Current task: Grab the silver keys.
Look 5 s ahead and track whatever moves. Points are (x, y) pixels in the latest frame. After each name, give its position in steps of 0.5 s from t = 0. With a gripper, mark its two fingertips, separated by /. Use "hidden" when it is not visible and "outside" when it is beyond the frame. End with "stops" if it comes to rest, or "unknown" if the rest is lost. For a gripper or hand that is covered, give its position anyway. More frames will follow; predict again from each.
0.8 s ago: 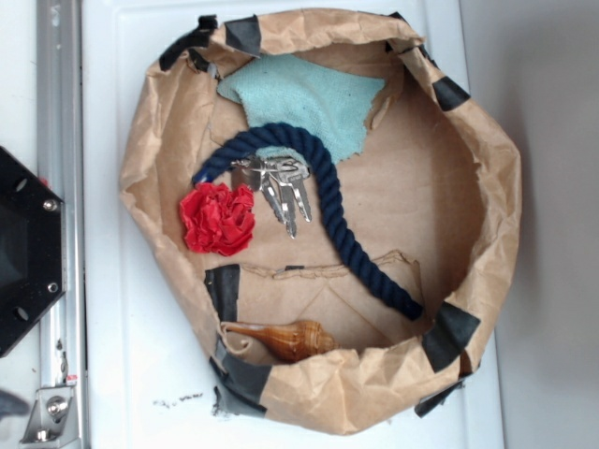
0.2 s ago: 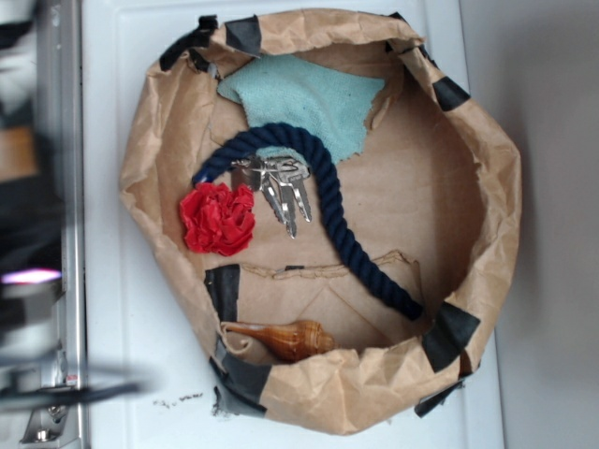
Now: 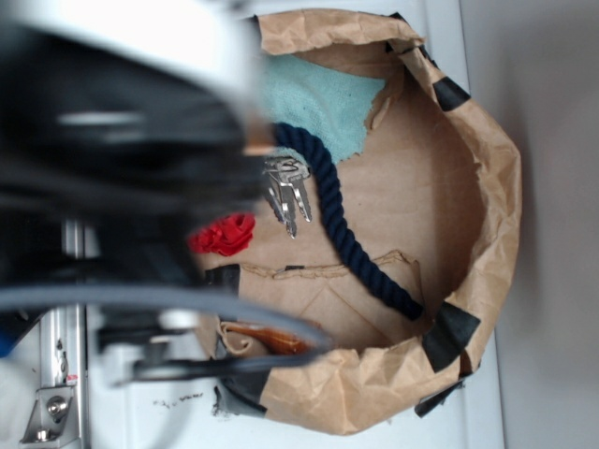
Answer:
robot's right gripper: (152, 164)/(149, 306) (317, 188)/(266, 303) (330, 184)/(283, 286) (330, 184)/(284, 286) (301, 169)/(280, 264) (320, 141)/(312, 229) (316, 146)/(307, 228) (286, 152)/(280, 233) (273, 165)/(270, 245) (276, 167)/(273, 244) (276, 191)/(274, 224)

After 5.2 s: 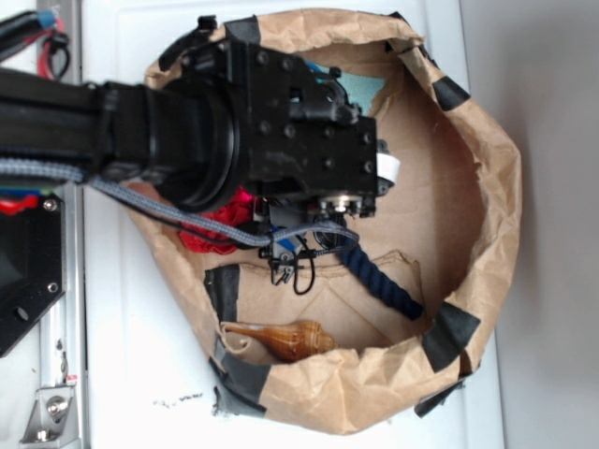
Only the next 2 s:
robot's right gripper: (275, 196)/(274, 220) (274, 197)/(273, 219) (276, 196)/(274, 218) (306, 191)/(303, 219) (303, 207)/(298, 236)

